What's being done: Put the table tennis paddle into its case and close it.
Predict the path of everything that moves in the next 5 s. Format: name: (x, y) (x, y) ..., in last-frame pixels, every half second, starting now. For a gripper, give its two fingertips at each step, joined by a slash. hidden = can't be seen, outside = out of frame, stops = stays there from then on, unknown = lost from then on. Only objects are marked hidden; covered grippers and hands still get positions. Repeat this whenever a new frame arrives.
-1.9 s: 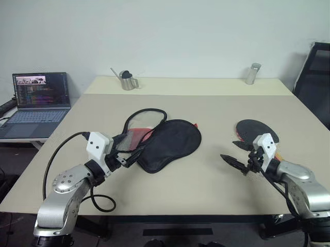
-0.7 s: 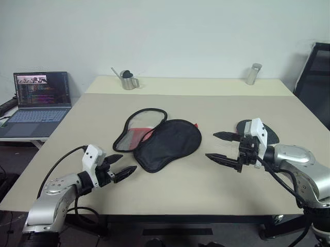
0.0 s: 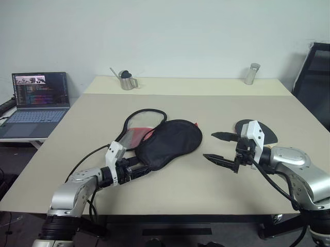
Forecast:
black and red paddle case: (158, 139) (166, 138) (174, 134) (173, 135) (169, 135) (169, 135) (169, 135) (167, 134) (166, 134) (176, 137) (185, 140)
table tennis paddle: (260, 139) (260, 139) (258, 138) (258, 138) (255, 137) stops
left gripper: (142, 158)/(152, 167) (152, 158)/(156, 161) (180, 149)/(183, 152) (174, 153)/(183, 161) (156, 164)/(167, 177) (145, 155)/(153, 172) (140, 141)/(149, 159) (142, 136)/(151, 154) (144, 135)/(153, 153) (150, 134)/(160, 152) (155, 133)/(165, 151)
right gripper: (203, 154)/(211, 134) (206, 153)/(215, 134) (212, 150)/(223, 131) (212, 150)/(223, 131) (210, 148)/(222, 130) (195, 148)/(208, 137) (191, 151)/(203, 141) (180, 151)/(191, 144) (186, 148)/(190, 144) (206, 149)/(208, 147) (218, 149)/(220, 147)

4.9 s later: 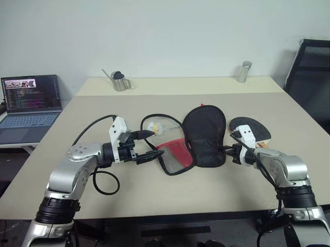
table tennis paddle: (254, 136) (254, 136) (254, 136) (254, 136) (254, 136) (254, 136) (251, 133) (245, 123) (239, 114) (212, 123) (207, 131)
left gripper: (155, 133)/(164, 151) (156, 133)/(165, 152) (157, 133)/(165, 152) (161, 131)/(169, 150) (169, 127)/(176, 148) (176, 128)/(181, 149) (175, 128)/(181, 149) (168, 128)/(175, 148) (160, 127)/(169, 146) stops
right gripper: (218, 149)/(220, 147) (220, 149)/(222, 147) (222, 145)/(233, 137) (237, 140)/(254, 133) (249, 143)/(266, 139) (251, 147)/(267, 143) (250, 145)/(263, 142) (246, 137)/(258, 135) (243, 130)/(252, 127) (215, 139)/(223, 136) (207, 145)/(216, 142)

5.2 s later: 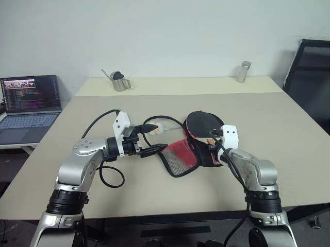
black and red paddle case: (187, 143) (187, 143) (187, 143) (187, 143) (188, 143) (204, 134) (208, 135) (207, 137) (205, 137) (203, 137) (198, 137)
table tennis paddle: (207, 133) (208, 134) (207, 135) (207, 135) (209, 135) (209, 135) (208, 135) (207, 135) (204, 135) (202, 135) (198, 135)
left gripper: (158, 127)/(168, 145) (157, 128)/(167, 147) (151, 133)/(161, 151) (137, 142)/(147, 157) (150, 137)/(160, 151) (189, 110)/(198, 126) (184, 113)/(193, 128) (160, 116)/(169, 133) (155, 117)/(165, 133) (150, 117)/(161, 133) (144, 140)/(152, 158)
right gripper: (207, 147)/(216, 143) (203, 144)/(215, 139) (191, 137)/(209, 129) (202, 147)/(211, 130) (203, 145)/(212, 128) (223, 145)/(236, 129) (225, 141)/(238, 129) (220, 136)/(233, 130) (214, 140)/(224, 135) (209, 144)/(215, 140) (204, 146)/(208, 144)

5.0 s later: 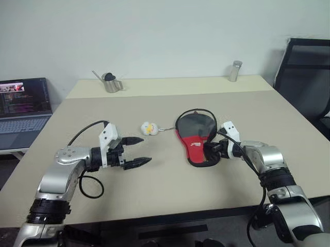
black and red paddle case: (198, 137) (185, 154) (186, 165) (187, 169) (187, 169) (187, 167) (189, 170) stops
table tennis paddle: (198, 135) (185, 150) (186, 161) (187, 165) stops
white plush zipper charm: (150, 129) (150, 129) (156, 128) (158, 128) stops
left gripper: (144, 140)/(152, 158) (147, 151)/(154, 171) (151, 151)/(156, 173) (152, 152)/(157, 173) (151, 149)/(157, 169) (146, 138)/(156, 153) (142, 133)/(153, 148) (140, 129)/(152, 142) (143, 124)/(157, 132) (154, 123)/(167, 129) (155, 126)/(165, 131)
right gripper: (204, 146)/(208, 144) (190, 163)/(193, 161) (192, 176)/(195, 173) (194, 180)/(196, 177) (192, 180)/(197, 174) (193, 170)/(205, 154) (209, 176)/(217, 158) (186, 166)/(196, 147) (175, 171)/(185, 153) (172, 171)/(182, 154) (172, 167)/(184, 152)

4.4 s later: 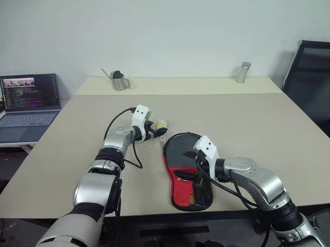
white plush zipper charm: (160, 127) (160, 127) (159, 127) (160, 126) (165, 123) (177, 121) (194, 120) (210, 119) (215, 125) (214, 131) (213, 138)
left gripper: (154, 122)/(168, 129) (155, 125)/(165, 131) (156, 128)/(163, 133) (158, 129)/(163, 132) (162, 126)/(166, 129) (175, 124)/(178, 127) (192, 123)/(194, 126) (208, 122)/(210, 125) (206, 120)/(209, 126) (192, 116)/(198, 125) (178, 112)/(187, 124)
right gripper: (172, 171)/(182, 154) (172, 168)/(184, 152) (173, 164)/(185, 151) (173, 165)/(185, 152) (175, 168)/(187, 154) (176, 170)/(188, 157) (175, 173)/(187, 159) (175, 175)/(187, 162) (174, 176)/(186, 162) (172, 176)/(184, 162) (170, 176)/(183, 162)

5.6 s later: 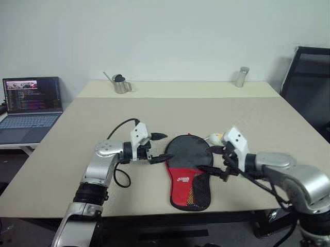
white plush zipper charm: (218, 138) (216, 138) (214, 138) (212, 137) (212, 138) (218, 145) (225, 166) (226, 200) (225, 232) (222, 236) (221, 238)
left gripper: (168, 136)/(174, 156) (177, 145)/(184, 165) (178, 147)/(185, 166) (185, 144)/(192, 161) (190, 150)/(196, 166) (192, 152)/(199, 167) (194, 153)/(201, 168) (194, 153)/(201, 168) stops
right gripper: (196, 167)/(206, 149) (212, 150)/(222, 133) (212, 147)/(219, 135) (209, 143)/(213, 137) (209, 142)/(212, 138) (217, 149)/(220, 145) (226, 170)/(229, 166) (228, 205)/(231, 200) (229, 237)/(232, 230) (227, 242)/(228, 229) (220, 206)/(226, 185)

